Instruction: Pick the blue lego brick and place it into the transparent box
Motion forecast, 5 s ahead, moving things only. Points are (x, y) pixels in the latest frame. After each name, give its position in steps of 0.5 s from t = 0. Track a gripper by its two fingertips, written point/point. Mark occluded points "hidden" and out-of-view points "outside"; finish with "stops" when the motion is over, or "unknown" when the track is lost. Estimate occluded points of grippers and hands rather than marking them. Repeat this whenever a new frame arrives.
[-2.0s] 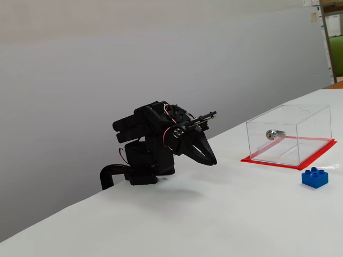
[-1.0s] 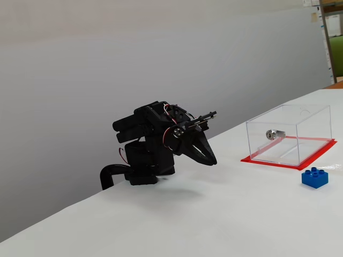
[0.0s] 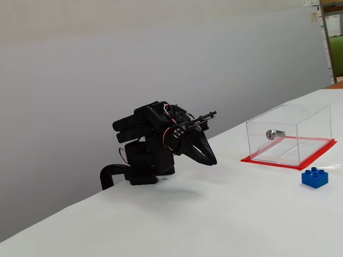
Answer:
black gripper: (212, 164)/(216, 163) (212, 164)/(216, 163) (212, 164)/(216, 163) (212, 164)/(216, 163) (212, 164)/(216, 163) (213, 164)/(216, 163) (214, 158)/(217, 156) (217, 142)/(220, 141) (219, 126)/(222, 125) (234, 107)/(237, 106) (251, 101)/(254, 99)

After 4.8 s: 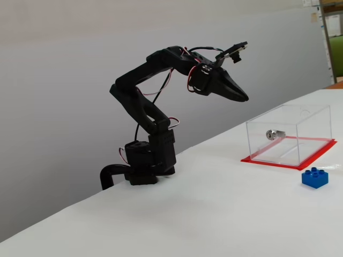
black gripper: (245, 101)/(248, 99) (259, 101)/(262, 100) (273, 115)/(277, 113) (286, 129)/(292, 125) (286, 150)/(303, 136) (285, 162)/(311, 144) (292, 170)/(320, 151) (296, 177)/(323, 158) (298, 182)/(325, 165) (301, 187)/(326, 171) (308, 185)/(326, 171)

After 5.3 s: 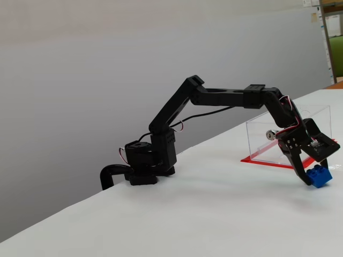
blue lego brick: (319, 176) (320, 174) (323, 155) (316, 108) (293, 82) (284, 69) (289, 68) (293, 74) (295, 90) (294, 120) (292, 138)
black gripper: (310, 184)/(326, 171) (311, 182)/(326, 168) (315, 164)/(328, 149) (310, 121)/(319, 102) (288, 95)/(295, 76) (280, 81)/(285, 64) (288, 78)/(288, 65) (293, 83)/(292, 72) (296, 88)/(294, 77) stops

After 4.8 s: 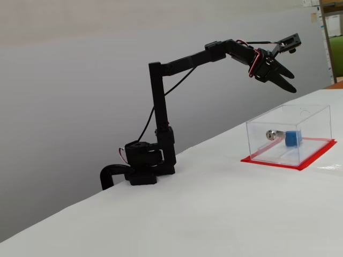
black gripper: (295, 92)/(294, 77) (295, 86)/(294, 77) (294, 80)/(295, 78) (292, 62)/(293, 60) (263, 76)/(265, 74) (235, 103)/(238, 101) (220, 133)/(223, 130) (219, 151)/(222, 149) (217, 160)/(220, 158) (214, 164)/(218, 162) (213, 165)/(217, 163)

